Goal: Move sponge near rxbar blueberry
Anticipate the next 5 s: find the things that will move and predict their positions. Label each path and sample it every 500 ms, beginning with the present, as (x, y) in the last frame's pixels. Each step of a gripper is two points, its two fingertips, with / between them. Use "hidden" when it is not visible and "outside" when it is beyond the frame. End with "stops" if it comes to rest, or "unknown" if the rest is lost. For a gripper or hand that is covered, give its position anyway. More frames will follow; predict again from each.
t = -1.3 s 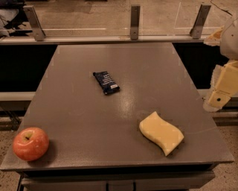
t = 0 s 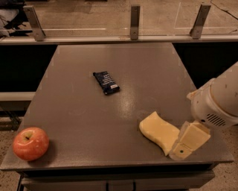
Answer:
yellow sponge: (161, 133) (161, 133) (161, 133) (160, 133) (159, 133) (157, 121) (156, 97) (153, 72) (151, 63) (146, 60) (139, 55)
robot gripper: (175, 157)/(188, 96) (165, 165)/(176, 110) (164, 162)/(173, 114) (164, 153)/(169, 122) (163, 149)/(167, 125) (163, 136)/(164, 113) (166, 110)/(163, 90) (163, 84)/(160, 64) (161, 75)/(158, 55) (156, 72)/(153, 51) (148, 66)/(145, 46)

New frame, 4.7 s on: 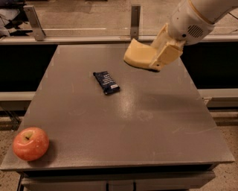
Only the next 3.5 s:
yellow sponge: (143, 56) (137, 54) (129, 59) (124, 64) (122, 70) (124, 73) (125, 74) (125, 74)
robot gripper: (153, 68)/(150, 48) (146, 65)/(143, 46) (137, 68)/(134, 51) (133, 73)/(129, 56) (131, 78)/(127, 62) (133, 84)/(127, 57) (138, 85)/(132, 50) (142, 84)/(136, 46)

